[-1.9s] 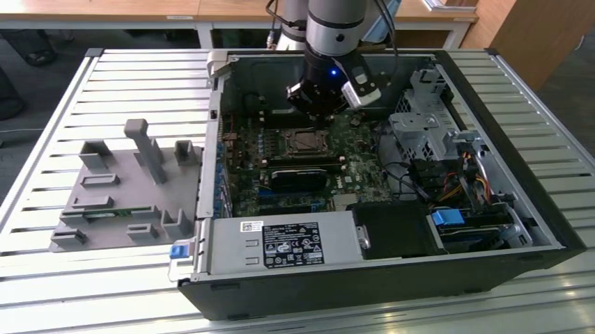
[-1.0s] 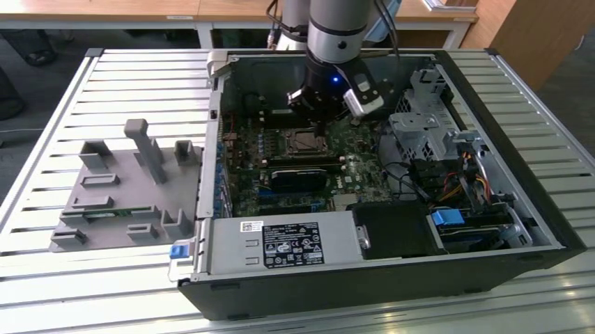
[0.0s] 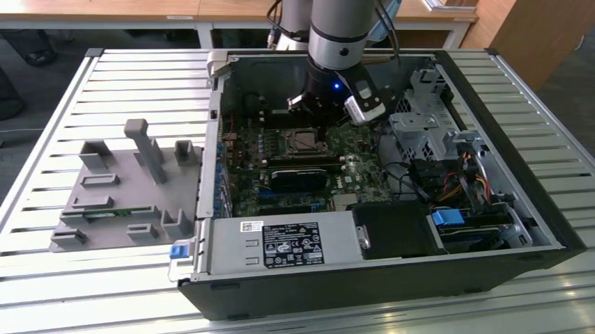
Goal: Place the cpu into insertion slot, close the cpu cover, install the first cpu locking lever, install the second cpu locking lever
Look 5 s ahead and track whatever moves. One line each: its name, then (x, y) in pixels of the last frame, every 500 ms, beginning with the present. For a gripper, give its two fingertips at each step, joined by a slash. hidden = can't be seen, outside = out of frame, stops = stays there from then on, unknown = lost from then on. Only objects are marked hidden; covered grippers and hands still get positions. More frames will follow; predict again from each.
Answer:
gripper: (324, 152)/(324, 152) (325, 155)/(324, 155) (325, 156)/(324, 156) (322, 158)/(322, 158) (315, 160)/(315, 160) (312, 161)/(311, 161) (311, 163)/(311, 163) (310, 163)/(310, 163) (307, 163)/(307, 163) stops

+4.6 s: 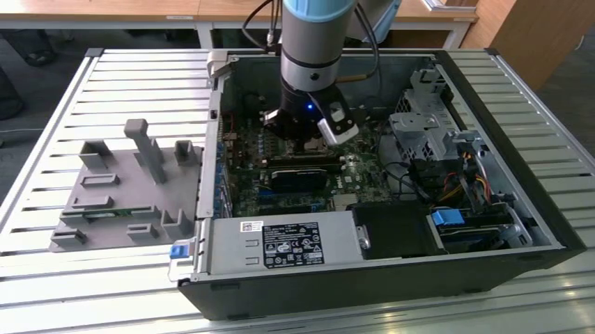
gripper: (304, 164)/(304, 164) (303, 165)/(303, 165) (301, 166)/(301, 166) (300, 167)/(300, 167) (300, 168)/(300, 168) (300, 168)/(300, 168) (299, 168)/(299, 169) (298, 169)/(297, 169) (296, 170)/(296, 170) stops

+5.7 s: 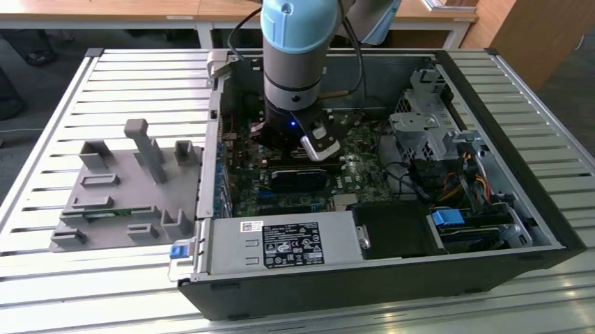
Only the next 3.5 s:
gripper: (291, 172)/(291, 172) (291, 172)/(291, 172) (291, 171)/(291, 171) (291, 172)/(291, 172) (291, 171)/(291, 171) (290, 168)/(290, 168) (290, 163)/(290, 163) (290, 160)/(289, 160)

